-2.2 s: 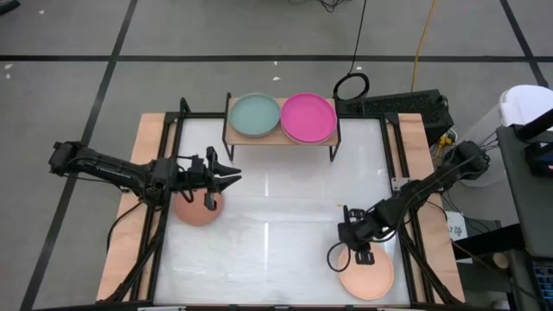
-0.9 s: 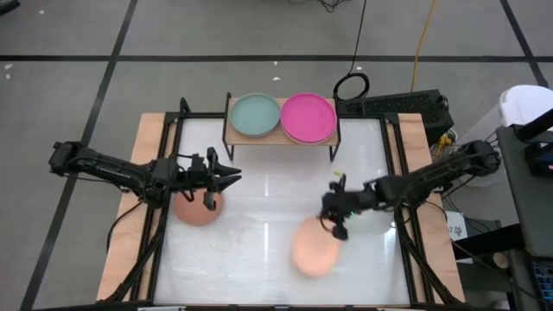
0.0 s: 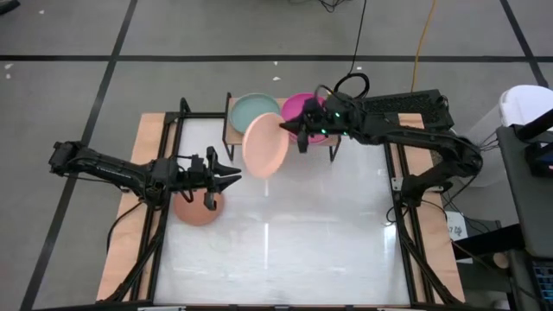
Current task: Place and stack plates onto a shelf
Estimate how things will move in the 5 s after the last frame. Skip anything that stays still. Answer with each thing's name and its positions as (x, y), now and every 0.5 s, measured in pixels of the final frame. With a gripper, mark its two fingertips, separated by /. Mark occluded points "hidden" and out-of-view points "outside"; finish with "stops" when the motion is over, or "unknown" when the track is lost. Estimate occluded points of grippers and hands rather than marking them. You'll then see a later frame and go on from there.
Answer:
light peach plate: (265, 145) (257, 129) (258, 108) (259, 104) (256, 109) stops
terracotta plate: (199, 203) (199, 203) (199, 203) (199, 203) (199, 203) (199, 203) (199, 203) (199, 203) (199, 203) (201, 198) (206, 191)
robot's left gripper: (241, 171)/(241, 176) (242, 172)/(242, 177) (241, 167)/(242, 172) (241, 166)/(242, 172) (241, 167)/(242, 172) (241, 166)/(242, 172) (242, 170)/(243, 175) (225, 186)/(227, 189) (220, 203)/(223, 206) (218, 207)/(221, 210) (218, 209)/(219, 210)
robot's right gripper: (282, 125)/(282, 125) (273, 113)/(273, 113) (278, 89)/(278, 89) (278, 95)/(278, 95) (275, 94)/(276, 94) (273, 97)/(277, 93) (273, 111)/(275, 103) (303, 153)/(303, 143) (315, 161)/(316, 151) stops

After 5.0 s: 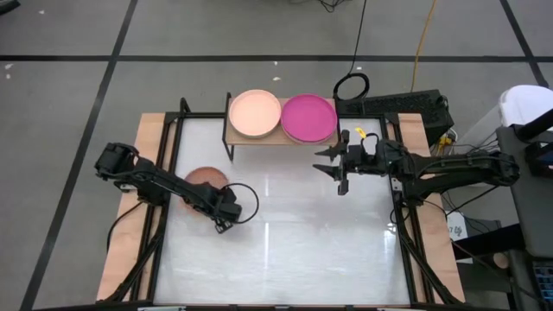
terracotta plate: (206, 191) (246, 194) (257, 137) (257, 107) (257, 109) stops
robot's left gripper: (218, 209)/(219, 210) (235, 219)/(235, 219) (244, 153)/(244, 154) (246, 128)/(246, 129) (248, 125)/(247, 127) (248, 122)/(246, 130) (250, 116)/(249, 125) (221, 104)/(223, 115) (193, 128)/(194, 138) (189, 140)/(190, 150) (192, 142)/(194, 150)
robot's right gripper: (313, 165)/(314, 154) (314, 164)/(314, 154) (314, 163)/(314, 153) (314, 164)/(314, 153) (314, 164)/(314, 153) (314, 164)/(314, 153) (314, 163)/(314, 153) (330, 150)/(332, 140) (357, 150)/(359, 139) (364, 155)/(366, 145) (359, 164)/(360, 155)

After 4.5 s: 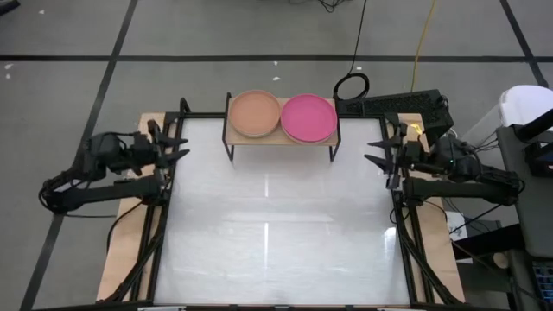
robot's left gripper: (189, 140)/(190, 150) (192, 142)/(194, 150) (195, 147)/(197, 155) (209, 155)/(210, 162) (212, 158)/(213, 165) (216, 165)/(216, 171) stops
robot's right gripper: (364, 155)/(366, 145) (359, 164)/(360, 155) (366, 165)/(367, 155) (352, 171)/(353, 162) (348, 175)/(348, 166) stops

